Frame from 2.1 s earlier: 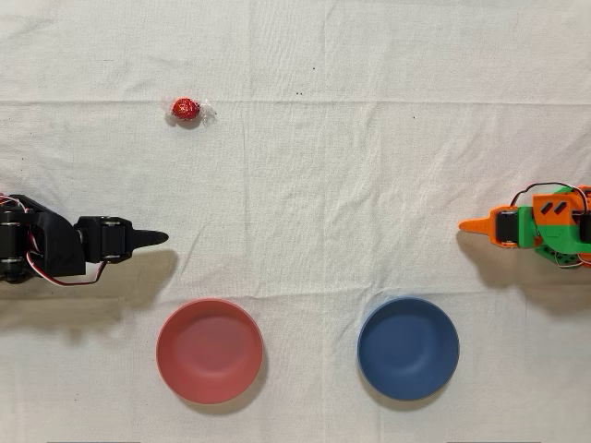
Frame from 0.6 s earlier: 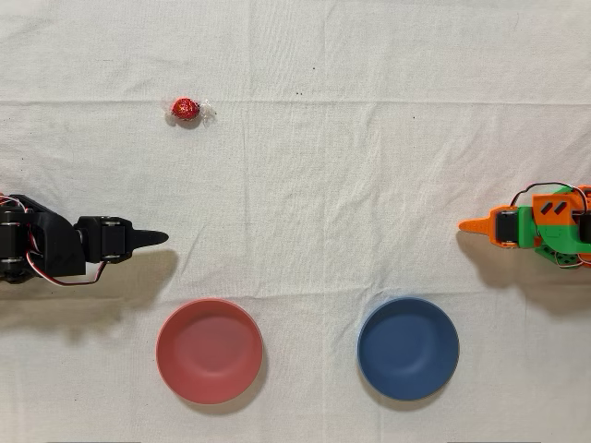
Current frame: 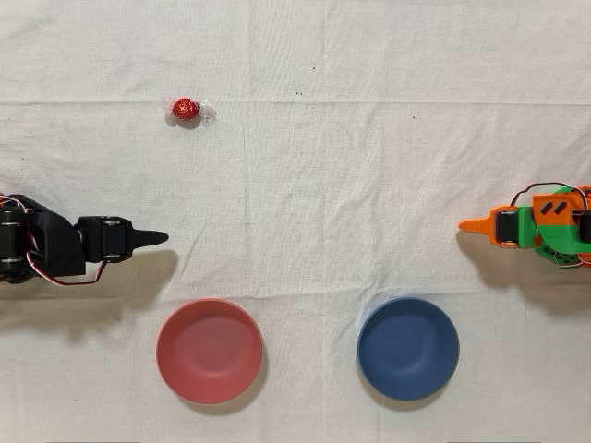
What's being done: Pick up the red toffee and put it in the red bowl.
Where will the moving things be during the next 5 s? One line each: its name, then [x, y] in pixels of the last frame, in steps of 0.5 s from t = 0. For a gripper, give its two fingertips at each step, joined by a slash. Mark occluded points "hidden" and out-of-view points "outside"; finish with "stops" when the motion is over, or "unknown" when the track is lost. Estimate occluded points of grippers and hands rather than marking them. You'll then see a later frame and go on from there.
gripper: [164, 236]/[164, 236] [156, 235]/[156, 235] [149, 223]/[149, 223] [167, 184]/[167, 184] [165, 126]/[165, 126] [164, 109]/[164, 109] [170, 104]/[171, 102] [167, 113]/[187, 91] [161, 127]/[184, 99] [168, 119]/[190, 91] [169, 118]/[191, 91]

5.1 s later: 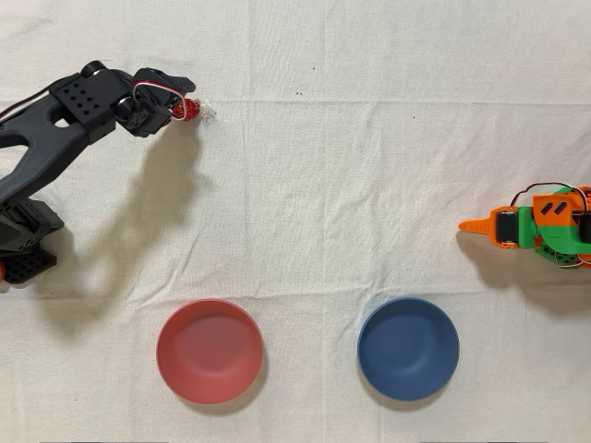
red wrapped toffee: [187, 109] [187, 106] [187, 105] [186, 108] [186, 110] [185, 112] [179, 116] [171, 143] [172, 199] [184, 268] [190, 335]
gripper: [171, 117]/[193, 90] [177, 112]/[198, 85] [179, 113]/[200, 86] [178, 115]/[198, 90] [181, 120]/[200, 96] [182, 122]/[192, 110] [176, 126]/[185, 114] [172, 139]/[182, 126] [175, 202]/[185, 190] [189, 275]/[202, 267] [193, 335]/[207, 330]

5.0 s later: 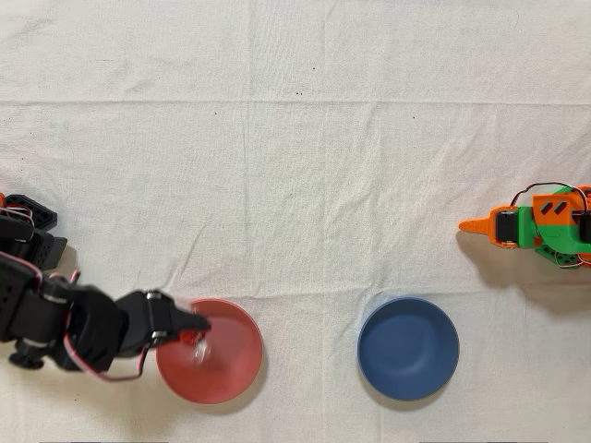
red wrapped toffee: [190, 335] [195, 351] [200, 366] [227, 339] stops
gripper: [193, 335]/[207, 330] [200, 362]/[214, 358] [201, 367]/[217, 363] [201, 372]/[229, 365] [183, 372]/[188, 370] [158, 319]/[158, 319] [133, 254]/[133, 254] [158, 252]/[158, 252] [178, 246]/[178, 246] [166, 234]/[166, 234] [165, 234]/[166, 234]

